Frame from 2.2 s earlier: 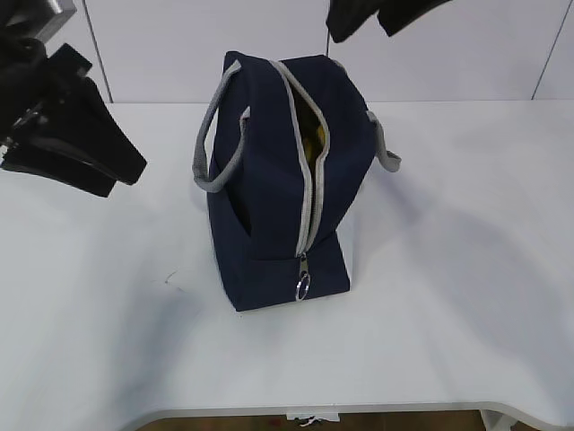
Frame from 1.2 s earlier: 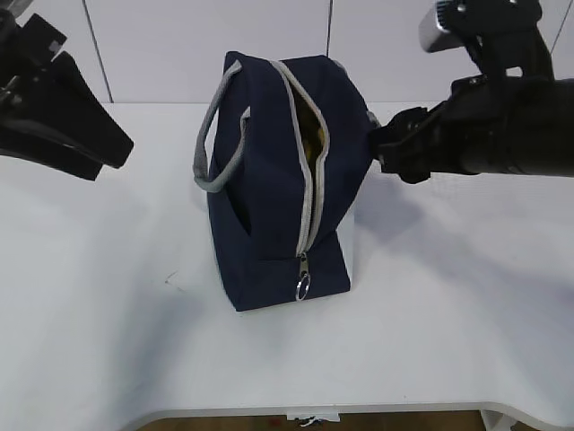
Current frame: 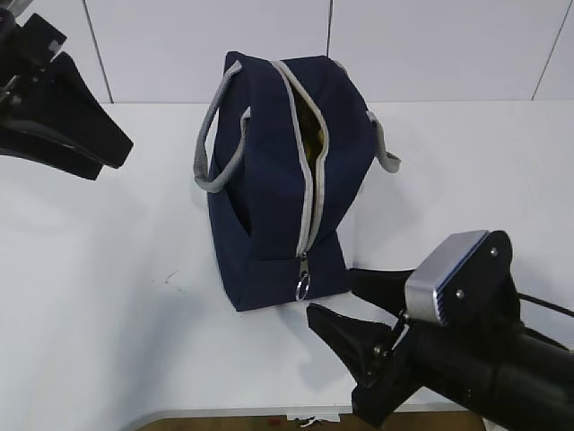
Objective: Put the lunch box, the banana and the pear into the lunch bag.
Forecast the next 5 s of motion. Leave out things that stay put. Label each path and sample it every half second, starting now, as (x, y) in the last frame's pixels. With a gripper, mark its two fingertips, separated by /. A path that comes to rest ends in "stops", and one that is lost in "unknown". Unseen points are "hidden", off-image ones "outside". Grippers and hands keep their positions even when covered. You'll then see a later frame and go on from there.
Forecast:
robot's right gripper: (312, 310)/(346, 279) (303, 332)/(336, 308) (277, 306)/(310, 285) (266, 315)/(299, 291) (269, 310)/(301, 287) (289, 307)/(323, 288) (277, 299)/(310, 280) (264, 308)/(297, 285) (269, 303)/(294, 287) (278, 295)/(299, 282) (296, 299)/(310, 292)

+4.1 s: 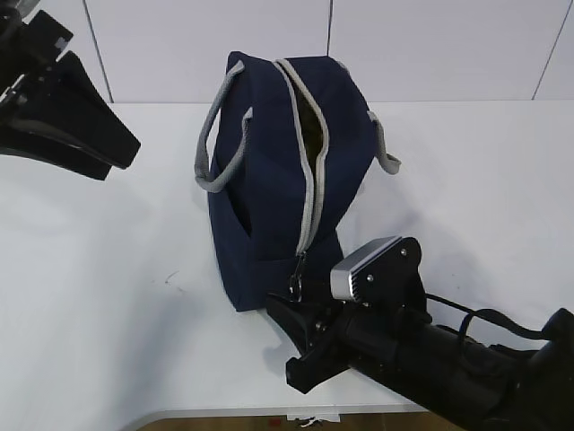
robot's left gripper: (105, 166)/(127, 155) (109, 164)/(131, 152) (111, 163)/(132, 151) (111, 162)/(132, 150) (111, 162)/(132, 150) (112, 162)/(133, 149) (115, 160)/(136, 147) (120, 156)/(140, 141) (120, 156)/(140, 141) (117, 149)/(137, 135) (112, 143)/(133, 128)
robot's right gripper: (271, 303)/(293, 287) (280, 294)/(299, 282) (298, 299)/(311, 292) (299, 298)/(312, 291) (296, 294)/(310, 287) (295, 292)/(309, 285) (298, 291)/(305, 287) (291, 295)/(298, 292) (300, 290)/(305, 288) (306, 290)/(306, 290) (319, 275)/(319, 275)

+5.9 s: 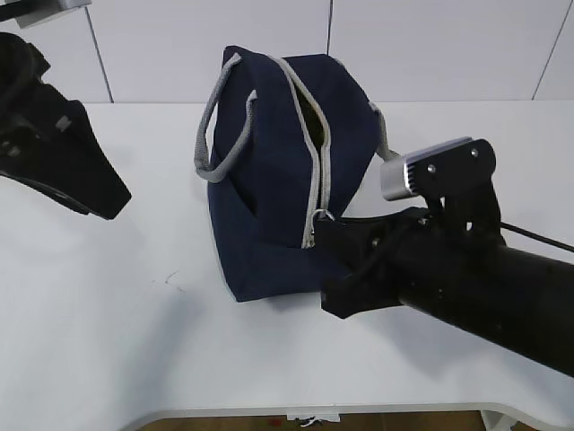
navy lunch bag: (285, 174) (277, 167) (269, 159) (265, 150) (263, 149) (263, 149) (260, 156) (252, 166) (245, 176) (237, 185) (230, 194)
robot's left gripper: (95, 199)/(117, 203) (93, 200)/(115, 204) (92, 200)/(115, 204) (104, 177)/(127, 180) (164, 146)/(199, 151) (193, 142)/(226, 147) (208, 164)/(208, 165) (180, 176)/(180, 176) (163, 192)/(163, 192) (156, 194)/(156, 194) (139, 192)/(139, 192)
robot's right gripper: (319, 232)/(319, 232) (297, 177)/(297, 177) (274, 96)/(274, 96) (261, 61)/(261, 61) (258, 59)/(258, 59) (259, 58)/(259, 58) (260, 62)/(260, 62) (269, 59)/(269, 59) (272, 50)/(272, 50) (283, 49)/(283, 49) (317, 49)/(317, 49)

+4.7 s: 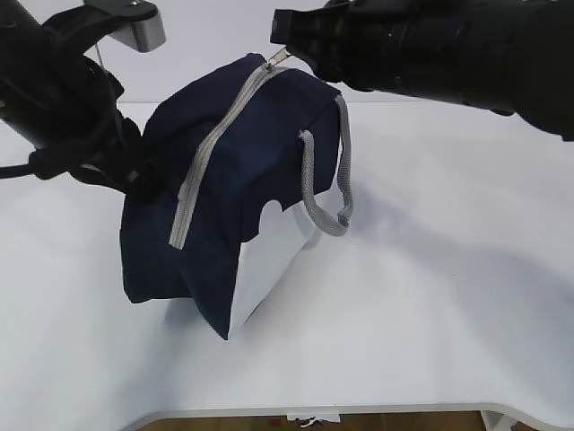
navy lunch bag: (233, 189) (227, 197) (221, 201) (215, 212) (208, 235) (206, 240) (205, 240) (199, 230) (191, 222) (187, 225) (193, 235)
robot's left gripper: (148, 188)/(148, 188) (134, 198)/(134, 198) (129, 201)/(129, 201) (123, 202)/(123, 202) (113, 188)/(140, 203) (158, 122)/(190, 130) (194, 133)/(196, 133) (183, 128)/(183, 128) (179, 109)/(179, 109) (175, 101)/(175, 101) (186, 114)/(186, 114)
robot's right gripper: (302, 43)/(302, 43) (318, 65)/(318, 65) (332, 56)/(332, 56) (321, 77)/(321, 77) (290, 81)/(290, 81) (285, 88)/(285, 88) (285, 88)/(285, 88) (306, 84)/(306, 84) (322, 108)/(322, 108) (321, 136)/(322, 136) (323, 141)/(323, 141)

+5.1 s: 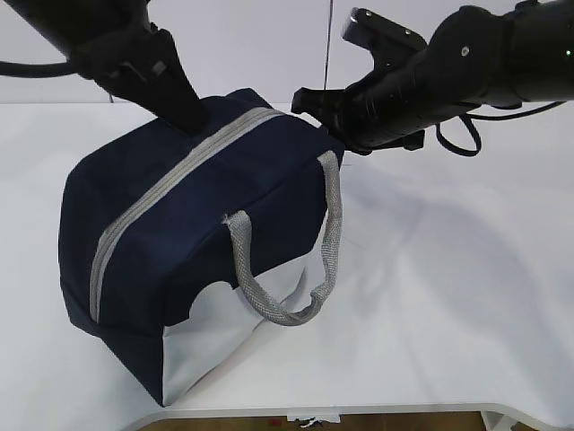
navy lunch bag: (196, 238) (202, 246) (208, 252) stops
robot's left gripper: (193, 120)/(193, 120) (205, 135)/(205, 135) (208, 125)/(223, 133) (184, 107)/(208, 120) (139, 61)/(168, 75) outside outside stops
robot's right gripper: (322, 142)/(324, 143) (308, 139)/(337, 148) (331, 121)/(366, 119) (371, 89)/(409, 82) (397, 110)/(436, 99) (406, 88)/(447, 77) (483, 56)/(532, 49) outside outside stops

